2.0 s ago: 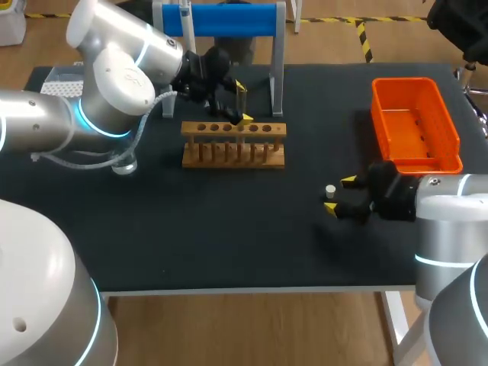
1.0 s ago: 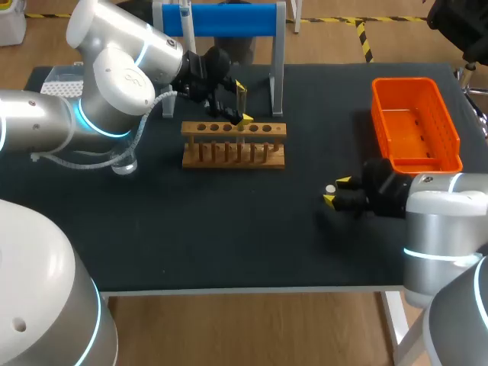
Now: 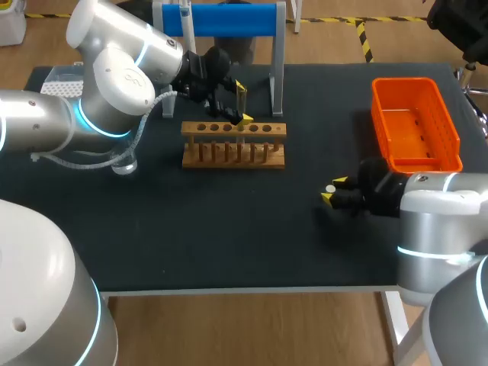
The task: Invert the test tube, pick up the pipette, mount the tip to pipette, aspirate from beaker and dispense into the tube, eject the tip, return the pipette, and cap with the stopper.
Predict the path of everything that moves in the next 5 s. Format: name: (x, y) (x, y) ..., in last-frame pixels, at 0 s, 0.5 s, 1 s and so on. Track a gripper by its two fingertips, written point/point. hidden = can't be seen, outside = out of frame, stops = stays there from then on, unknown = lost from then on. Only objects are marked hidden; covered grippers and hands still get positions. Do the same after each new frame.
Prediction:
small white stopper: (330, 191) (330, 191) (329, 191) (328, 190) (327, 189) (322, 166) (317, 136) (309, 110) (297, 96) (279, 83) (266, 80)
robot's right gripper: (321, 196)/(331, 185) (323, 195)/(330, 186) (323, 194)/(330, 187) (325, 192)/(328, 188) (324, 190)/(328, 186) (318, 169)/(321, 165) (313, 137)/(316, 132) (308, 110)/(309, 104) (294, 97)/(295, 91) (277, 84)/(277, 79) (264, 80)/(264, 75)

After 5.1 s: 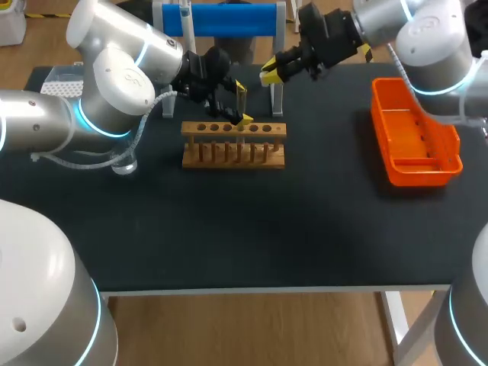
small white stopper: (264, 79) (256, 79) (249, 79) (245, 80) stops
robot's right gripper: (262, 80)/(261, 75) (252, 79)/(252, 75) (245, 79)/(245, 75) (242, 81)/(241, 76) stops

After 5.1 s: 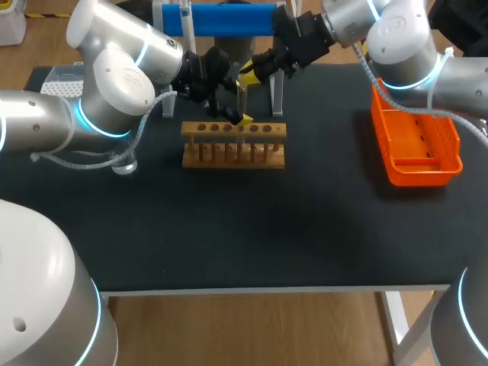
robot's right gripper: (239, 81)/(239, 77) (239, 82)/(239, 78) (239, 84)/(239, 80) (240, 88)/(239, 83) (241, 91)/(240, 85) (245, 92)/(243, 67) (246, 86)/(246, 71) (243, 78)/(243, 78) (238, 79)/(238, 79) (234, 79)/(234, 79) (232, 81)/(232, 81)

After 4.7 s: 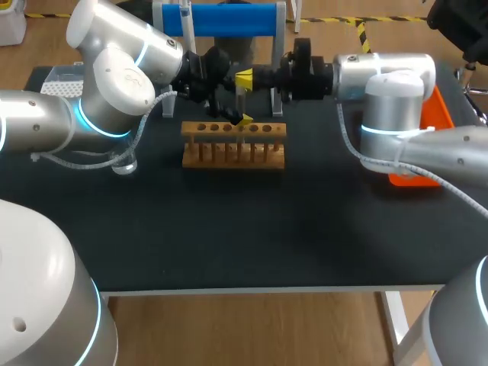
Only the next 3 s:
robot's right gripper: (233, 79)/(233, 79) (231, 80)/(231, 80) (232, 77)/(232, 77) (241, 67)/(241, 67) (270, 66)/(272, 52) (303, 94)/(306, 65) (313, 108)/(316, 80)

